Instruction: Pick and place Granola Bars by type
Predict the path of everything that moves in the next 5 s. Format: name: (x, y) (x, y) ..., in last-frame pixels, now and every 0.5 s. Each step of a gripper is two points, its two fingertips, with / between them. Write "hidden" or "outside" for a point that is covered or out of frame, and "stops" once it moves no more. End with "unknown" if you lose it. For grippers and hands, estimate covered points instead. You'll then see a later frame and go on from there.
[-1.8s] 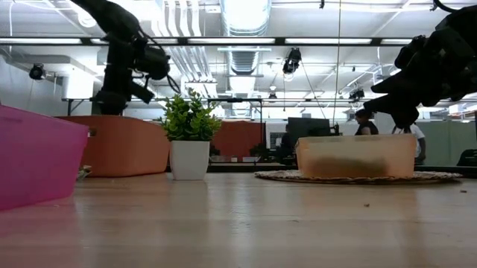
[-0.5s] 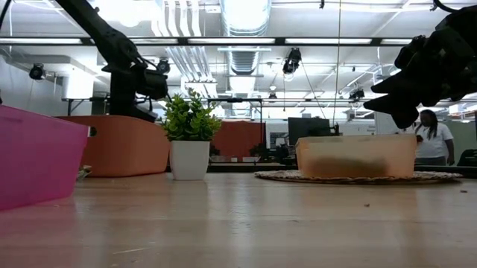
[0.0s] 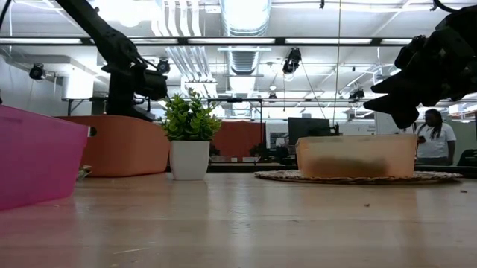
green and white granola bar: (58, 176) (58, 176) (58, 176) (58, 176) (58, 176) (58, 176) (58, 176) (58, 176) (74, 161) (99, 137) (131, 90)
robot's left gripper: (116, 147)/(112, 151) (122, 116)/(123, 122) (99, 89)/(110, 91) (81, 76)/(97, 77) (65, 80)/(88, 84) (45, 111)/(67, 121) (27, 149)/(49, 161) (25, 170)/(42, 180) (46, 175)/(47, 175) (93, 137)/(93, 137) (129, 89)/(129, 89)

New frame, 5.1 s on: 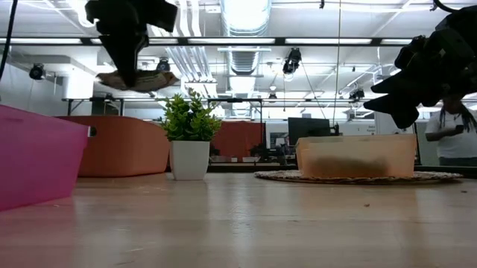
green and white granola bar: (138, 80) (140, 88) (142, 92) (136, 118) hidden hidden hidden hidden hidden hidden hidden
robot's left gripper: (132, 83)/(132, 83) (134, 88)/(134, 88) (137, 93)/(137, 93) (131, 119)/(131, 119) (112, 129)/(112, 129) (100, 143)/(100, 143) (112, 150)/(112, 150) (113, 142)/(111, 144) (116, 105)/(114, 108) (100, 80)/(92, 74) (88, 74)/(73, 62)

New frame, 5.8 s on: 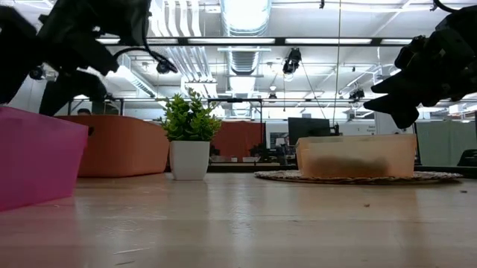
orange granola bar: hidden hidden hidden hidden hidden hidden hidden hidden (110, 86) (111, 97) (112, 110)
robot's left gripper: (42, 116)/(9, 99) (21, 139)/outside (13, 150)/outside (12, 162)/outside (10, 177)/outside (7, 183)/outside outside (51, 142)/(51, 142) (107, 92)/(107, 92) (132, 87)/(132, 87) (119, 109)/(119, 109)

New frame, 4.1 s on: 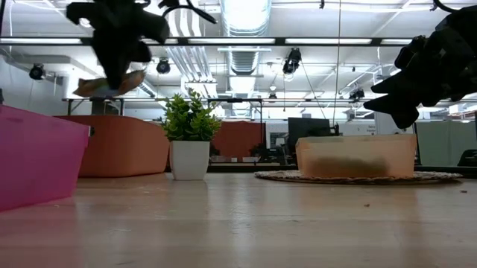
orange granola bar: (110, 86) (111, 99) (113, 113) hidden hidden hidden hidden hidden hidden hidden hidden
robot's left gripper: (117, 87)/(117, 87) (129, 91)/(129, 91) (117, 114)/(117, 114) (105, 133)/(105, 133) (99, 143)/(99, 143) (97, 144)/(96, 143) (106, 137)/(105, 136) (145, 102)/(146, 96) (188, 66)/(193, 55) (192, 16)/outside (157, 14)/outside

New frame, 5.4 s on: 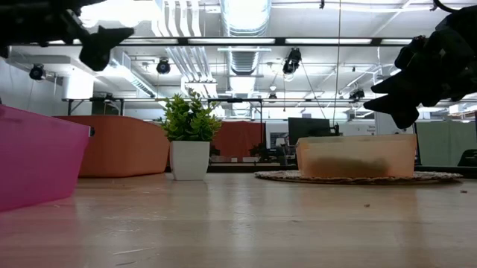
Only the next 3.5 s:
robot's left gripper: (134, 32)/(117, 0) (120, 47)/(102, 17) (122, 76)/(112, 50) (123, 76)/(113, 54) stops

